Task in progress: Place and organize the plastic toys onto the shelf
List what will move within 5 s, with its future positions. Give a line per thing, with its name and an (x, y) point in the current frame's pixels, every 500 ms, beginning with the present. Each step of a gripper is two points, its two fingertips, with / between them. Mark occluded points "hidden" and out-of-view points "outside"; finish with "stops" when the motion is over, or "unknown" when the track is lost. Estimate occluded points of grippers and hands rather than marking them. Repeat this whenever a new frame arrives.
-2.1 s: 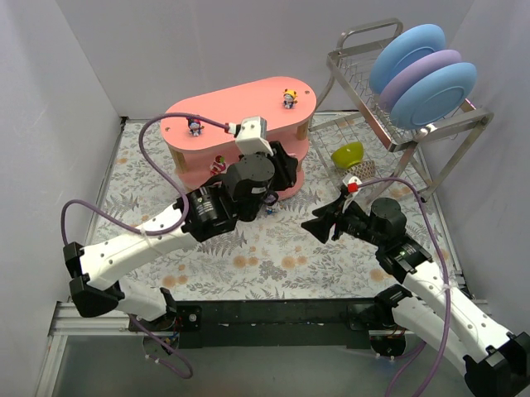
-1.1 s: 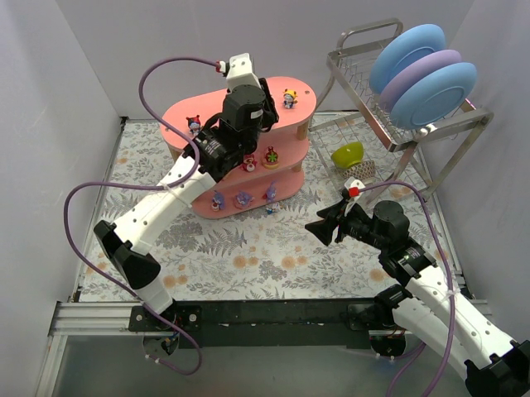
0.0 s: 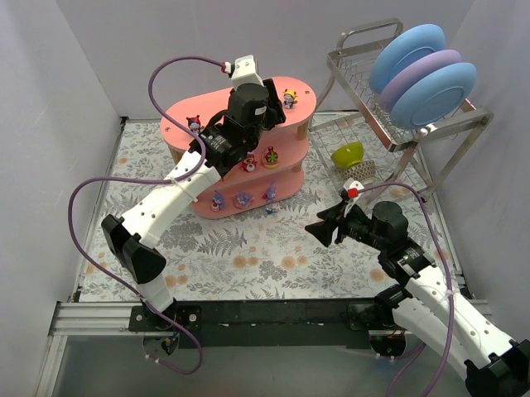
white-hat cat figurine: (272, 209) (272, 209) (272, 209) (272, 209) (272, 209) (271, 209) (270, 209) (271, 211) (275, 218) (274, 227) (270, 235)
robot's left gripper: (263, 106)/(278, 102) (253, 107)/(282, 101) (229, 139)/(261, 137) (223, 175)/(252, 176) (222, 179)/(251, 180) (219, 181)/(249, 182) (218, 181)/(248, 182) (218, 184)/(248, 184) (221, 191)/(250, 191) (228, 210)/(256, 209) (241, 219)/(267, 215)
robot's right gripper: (305, 226)/(316, 214) (304, 227)/(314, 215) (292, 230)/(302, 223) (281, 217)/(290, 218) (274, 208)/(281, 210) (273, 208)/(279, 211) (272, 208)/(276, 211) (273, 208)/(273, 208) (278, 217)/(278, 217) (277, 228)/(277, 228) (275, 237)/(275, 237)

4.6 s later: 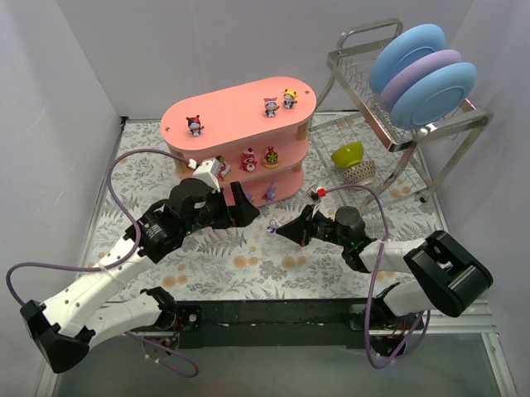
white-hat cat figurine: (272, 227) (270, 238) (270, 240) hidden hidden hidden hidden hidden hidden hidden hidden
robot's left gripper: (231, 212)/(258, 211) (248, 222)/(273, 219) (259, 231)/(282, 230) (266, 231)/(282, 230) (268, 229)/(278, 228) (264, 189)/(276, 186) (251, 132)/(265, 128) (230, 107)/(243, 102) (229, 106)/(241, 100) (231, 111)/(242, 105) (229, 112)/(244, 105)
robot's right gripper: (277, 229)/(277, 229) (274, 239)/(274, 239) (274, 241)/(274, 241) (274, 241)/(274, 241) (275, 241)/(276, 236) (281, 237)/(295, 216) (290, 233)/(308, 216) (292, 233)/(311, 215) stops

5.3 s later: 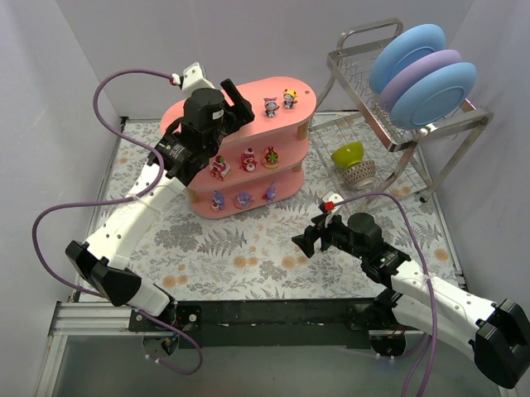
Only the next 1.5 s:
robot's left gripper: (225, 115)/(247, 103) (216, 94)/(250, 84) (139, 125)/(177, 115) (131, 200)/(163, 187)
robot's right gripper: (292, 237)/(310, 220) (293, 237)/(312, 220) (308, 221)/(331, 207) (323, 217)/(349, 205)

